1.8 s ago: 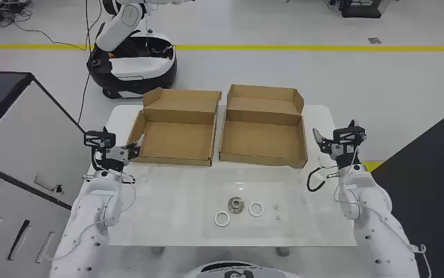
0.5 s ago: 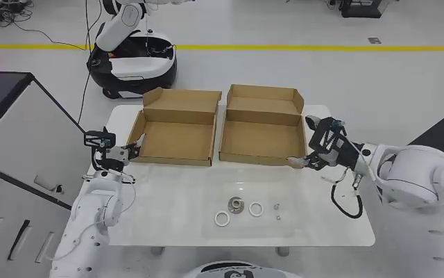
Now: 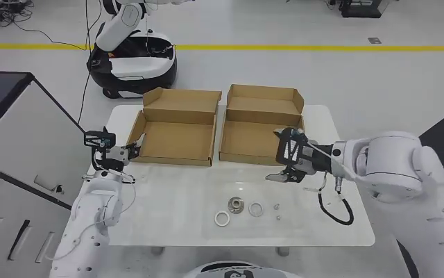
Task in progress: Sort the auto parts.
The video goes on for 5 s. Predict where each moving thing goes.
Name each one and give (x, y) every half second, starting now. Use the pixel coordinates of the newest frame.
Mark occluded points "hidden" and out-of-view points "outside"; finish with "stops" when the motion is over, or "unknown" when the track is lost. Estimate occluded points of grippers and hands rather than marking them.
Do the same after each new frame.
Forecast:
robot's right gripper: (275, 156) (271, 181) (279, 196) (286, 199) (280, 199) (279, 199) (279, 204) stops

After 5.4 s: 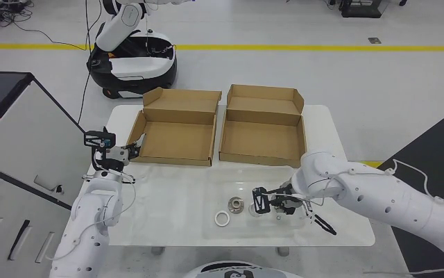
silver hex bolt: (276, 208) (273, 201) (268, 186) (264, 170) (262, 154) (262, 150) (273, 131) (309, 100) (335, 93) (356, 97) (367, 116)
robot's right gripper: (279, 204) (277, 195) (273, 179) (272, 161) (272, 145) (269, 143) (288, 121) (321, 96) (352, 88) (354, 94) (354, 114)

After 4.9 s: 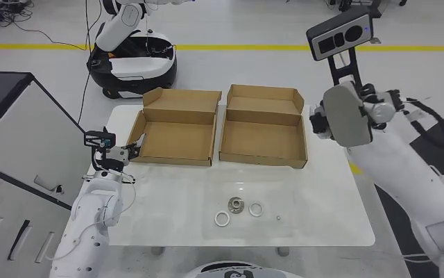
silver hex bolt: (381, 112) (314, 133) (298, 133) (352, 90) (305, 115) (318, 111) (332, 108) (338, 102) (338, 102) (317, 108) (297, 114)
robot's right gripper: (359, 113) (311, 128) (302, 127) (341, 97) (310, 113) (295, 126) (327, 109) (332, 106) (332, 106) (295, 111) (300, 112)

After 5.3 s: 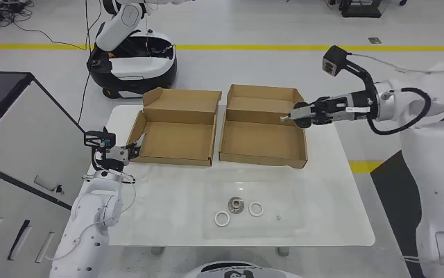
silver hex bolt: (284, 118) (275, 125) (275, 126) (281, 132) (283, 137) (282, 140) stops
robot's right gripper: (298, 116) (285, 120) (282, 121) (285, 125) (286, 133) (285, 136) (285, 139) (285, 136) (286, 110) (284, 106) (276, 119)

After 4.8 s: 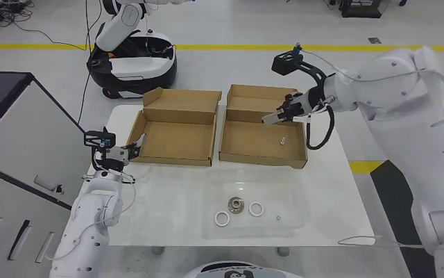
robot's right gripper: (280, 112) (276, 119) (275, 127) (276, 161) (287, 198) (287, 209) (285, 200) (282, 200) (280, 198) (280, 207) (282, 213)

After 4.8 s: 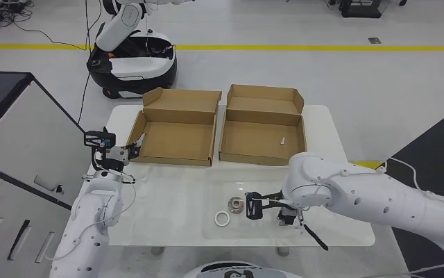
small silver nut: (278, 218) (278, 218) (278, 218) (278, 218) (279, 215) (282, 197) (284, 179) (285, 166) (286, 153) (287, 140) (323, 129)
robot's right gripper: (281, 211) (283, 215) (281, 216) (280, 215) (280, 214) (285, 196) (290, 173) (283, 169) (285, 160) (298, 134) (346, 119)

